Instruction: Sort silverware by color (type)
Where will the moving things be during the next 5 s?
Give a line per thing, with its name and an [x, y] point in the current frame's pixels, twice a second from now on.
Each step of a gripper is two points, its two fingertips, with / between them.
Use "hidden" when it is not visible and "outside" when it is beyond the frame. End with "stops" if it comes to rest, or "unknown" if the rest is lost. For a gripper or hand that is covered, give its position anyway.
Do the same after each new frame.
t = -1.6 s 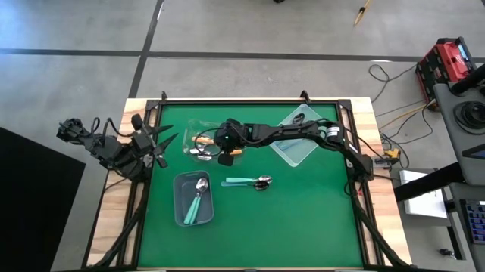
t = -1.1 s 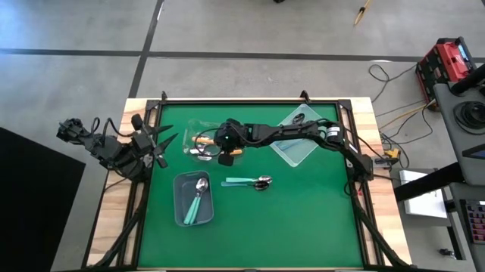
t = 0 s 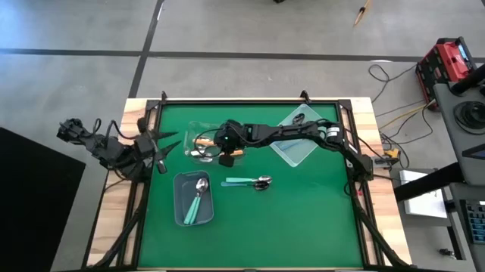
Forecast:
orange-handled spoon: [214, 143] [214, 137] [214, 134] [214, 134] hidden [208, 131] [210, 134] [213, 140] [214, 142] [215, 144] [220, 146]
robot's left gripper: [177, 132]/[180, 139] [192, 136]/[194, 143] [212, 133]/[213, 139] [219, 130]/[220, 139] [222, 133]/[222, 134] [209, 130]/[210, 131] [211, 130]/[211, 131] [214, 138]/[214, 140] [213, 142]/[214, 144] stops
robot's right gripper: [219, 144]/[219, 144] [219, 135]/[219, 134] [223, 134]/[223, 134] [224, 135]/[224, 134] [223, 135]/[223, 134] [227, 127]/[228, 121] [250, 121]/[252, 115] [259, 122]/[261, 116] [261, 123]/[262, 117] [259, 126]/[260, 120] [255, 127]/[257, 121]

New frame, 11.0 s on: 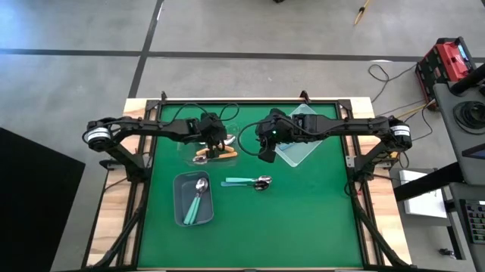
robot's left gripper: [221, 136]/[222, 137] [221, 136]/[222, 137] [221, 136]/[222, 137] [220, 130]/[221, 136] [216, 141]/[217, 147] [213, 144]/[214, 148] [215, 145]/[216, 149] [215, 145]/[216, 149] [216, 146]/[217, 150] [215, 145]/[217, 150] [214, 149]/[215, 153]

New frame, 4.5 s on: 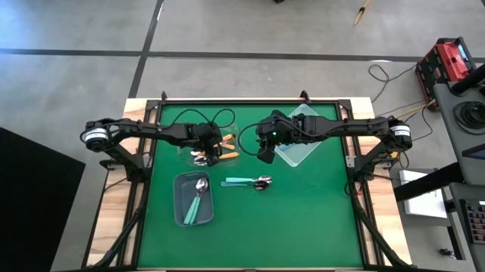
robot's left gripper: [215, 145]/[217, 150] [214, 149]/[215, 153] [217, 147]/[217, 151] [216, 141]/[216, 144] [218, 139]/[218, 143] [219, 137]/[219, 141] [220, 136]/[220, 139] [220, 134]/[220, 140] [220, 135]/[220, 141] stops

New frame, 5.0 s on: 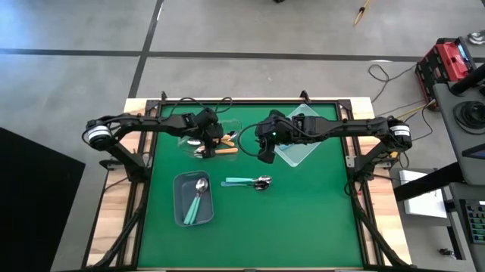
robot's left gripper: [219, 138]/[220, 144] [221, 135]/[221, 141] [221, 129]/[221, 135] [220, 145]/[221, 152] [221, 161]/[220, 168] [221, 169]/[220, 176] stops
robot's right gripper: [256, 140]/[258, 134] [255, 140]/[257, 134] [252, 147]/[254, 141] [250, 162]/[252, 156] [247, 177]/[248, 171] [246, 183]/[248, 177] [246, 185]/[247, 179] [249, 182]/[250, 177] [248, 179]/[250, 174] stops

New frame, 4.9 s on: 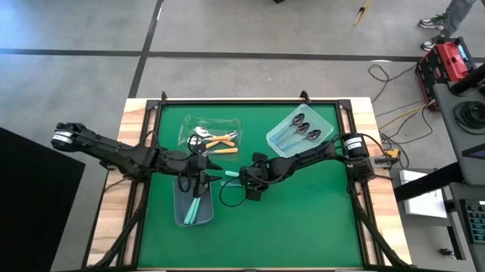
mint-handled spoon: [248, 177] [246, 175] [247, 177] [247, 178] hidden hidden hidden hidden [223, 148] [227, 151] [228, 151]
robot's left gripper: [222, 170]/[222, 177] [222, 170]/[222, 177] [224, 170]/[224, 178] [238, 174]/[239, 185] [245, 172]/[246, 182] [247, 178]/[247, 180] [245, 173]/[245, 175] [234, 164]/[234, 166] [219, 152]/[220, 154] stops
robot's right gripper: [248, 177]/[248, 175] [246, 175]/[246, 174] [245, 177]/[246, 176] [249, 179]/[249, 178] [252, 180]/[252, 178] [253, 180]/[253, 178] [252, 176]/[253, 169] [260, 168]/[262, 160] [254, 171]/[257, 163] [244, 153]/[248, 146] [243, 148]/[247, 142]

